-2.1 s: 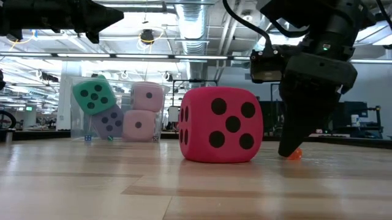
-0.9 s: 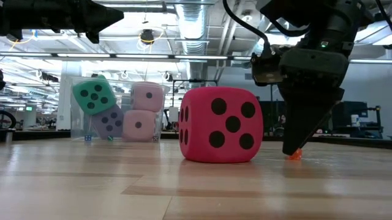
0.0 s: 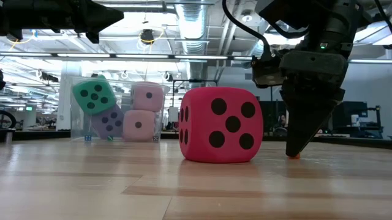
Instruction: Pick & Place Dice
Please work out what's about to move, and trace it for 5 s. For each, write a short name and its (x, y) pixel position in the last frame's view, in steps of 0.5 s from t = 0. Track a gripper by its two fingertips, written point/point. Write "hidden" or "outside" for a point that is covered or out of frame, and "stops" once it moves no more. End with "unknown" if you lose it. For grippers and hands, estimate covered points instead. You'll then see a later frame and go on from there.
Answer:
small orange die: (293, 153) (287, 136) hidden hidden (156, 66) (143, 79) (144, 77) hidden hidden hidden hidden
robot's right gripper: (297, 159)/(297, 159) (287, 142)/(287, 143) (232, 116)/(234, 117) (182, 62)/(184, 64) (154, 64)/(157, 66) (140, 77)/(143, 78) (141, 75)/(145, 76) (136, 70)/(147, 75) (154, 58)/(160, 60) (191, 41)/(191, 41) (201, 58)/(201, 58)

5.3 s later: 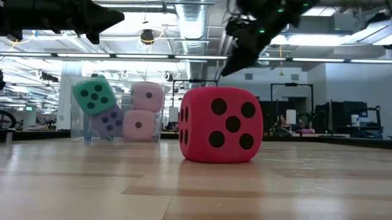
robot's left gripper: (124, 17)/(124, 16) (125, 18)/(125, 17) (125, 18)/(125, 17) (125, 18)/(125, 17) (125, 17)/(125, 17) (125, 16)/(125, 16) (153, 23)/(153, 23) (186, 33)/(186, 33) (192, 23)/(192, 23) (206, 8)/(206, 8) (237, 15)/(237, 15)
robot's right gripper: (220, 75)/(220, 75) (252, 72)/(252, 72) (273, 67)/(273, 67) (283, 65)/(283, 65) (288, 60)/(288, 61) (297, 60)/(297, 61) (296, 63)/(296, 63) (296, 63)/(296, 63) (295, 63)/(295, 63) (296, 66)/(296, 66) (297, 71)/(297, 71)

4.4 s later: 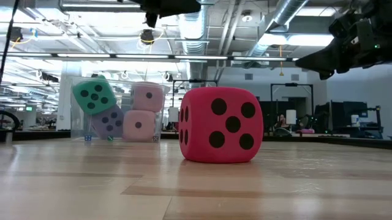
large red foam die: (221, 125) (221, 125) (221, 125) (221, 125) (221, 125) (221, 125) (221, 125) (221, 125) (222, 125) (239, 125) (236, 115)
robot's left gripper: (199, 7)/(199, 7) (232, 15)/(232, 15) (237, 23)/(237, 23) (231, 28)/(231, 28) (227, 25)/(227, 25) (223, 32)/(227, 26) (216, 42)/(237, 14) (212, 75)/(241, 47) (206, 94)/(231, 71) (225, 118)/(256, 99) (219, 130)/(248, 117)
robot's right gripper: (296, 64)/(296, 65) (297, 69)/(297, 70) (298, 73)/(298, 73) (298, 74)/(298, 74) (298, 74)/(298, 74) (298, 75)/(298, 75) (298, 76)/(298, 76) stops

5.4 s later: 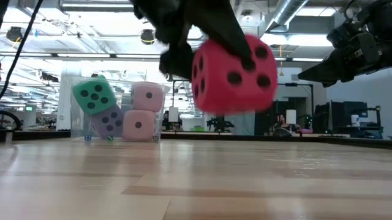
large red foam die: (234, 75) (183, 23) (143, 41) (119, 71) (116, 78) (118, 78) (119, 71) (116, 70) (112, 72) (114, 70) (118, 67)
robot's left gripper: (221, 89)/(247, 60) (176, 31)/(196, 14) (133, 41)/(156, 38) (110, 68)/(134, 70) (107, 76)/(132, 79) (109, 74)/(133, 78) (108, 65)/(133, 66) (109, 64)/(134, 61) (102, 74)/(128, 73) (103, 66)/(127, 63) (111, 63)/(131, 64)
robot's right gripper: (299, 78)/(299, 78) (299, 78)/(299, 78) (299, 78)/(299, 78) (299, 78)/(299, 78) (299, 78)/(299, 78) (299, 78)/(299, 78) (299, 78)/(299, 78) (299, 78)/(299, 78) (299, 78)/(299, 78) (299, 78)/(299, 78) (294, 52)/(294, 52)

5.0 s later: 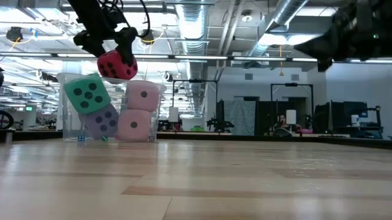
large red foam die: (118, 67) (118, 67) (119, 68) (119, 68) (121, 63) (125, 73) (129, 82) (152, 82) (162, 71) (163, 68) (161, 66)
clear plastic bin: (111, 108) (111, 108) (111, 108) (111, 108) (111, 108) (118, 108) (126, 108) (148, 108) (155, 108) stops
green foam die: (87, 94) (87, 94) (87, 94) (87, 94) (87, 94) (95, 94) (102, 94) (125, 93) (131, 93) stops
purple foam die: (102, 120) (102, 120) (102, 120) (102, 120) (102, 120) (110, 120) (118, 120) (140, 120) (147, 120) stops
pale pink foam die: (143, 96) (143, 96) (143, 96) (143, 96) (142, 96) (151, 95) (160, 94) (182, 91) (188, 90) (186, 90) (184, 90)
pale pink foam die: (134, 125) (134, 125) (134, 125) (134, 125) (134, 125) (142, 125) (150, 125) (172, 125) (180, 125) stops
robot's left gripper: (111, 63)/(131, 64) (111, 63)/(131, 64) (113, 66)/(133, 64) (113, 65)/(134, 64) (114, 61)/(135, 60) (108, 64)/(130, 64) (113, 85)/(135, 81) (147, 91)/(167, 80) (158, 76)/(175, 65) stops
robot's right gripper: (294, 52)/(294, 52) (282, 45)/(282, 45) (254, 62)/(254, 62) (215, 75)/(215, 75) (211, 69)/(211, 69) (213, 56)/(213, 56) (212, 54)/(212, 54) (211, 48)/(211, 48) (205, 40)/(205, 40) (173, 38)/(173, 38) (159, 40)/(159, 40)

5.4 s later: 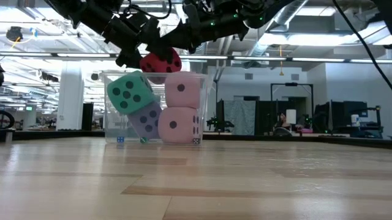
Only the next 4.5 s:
large red foam die: (160, 65) (155, 67) (156, 62) (155, 66) (156, 66) (156, 65) (157, 80) (157, 83) stops
robot's left gripper: (158, 68)/(172, 57) (152, 67)/(166, 56) (151, 66)/(165, 55) (151, 67)/(165, 57) (155, 61)/(168, 50) (157, 56)/(169, 49) (158, 54)/(170, 47) (159, 46)/(167, 39) (145, 30)/(142, 14) (126, 11)/outside
robot's right gripper: (160, 45)/(160, 45) (162, 51)/(162, 51) (169, 60)/(169, 60) (166, 33)/(166, 33) (165, 29)/(165, 29) (169, 40)/(169, 40) (171, 59)/(171, 59) (183, 38)/(183, 38) (203, 35)/(203, 35) (232, 25)/(232, 25)

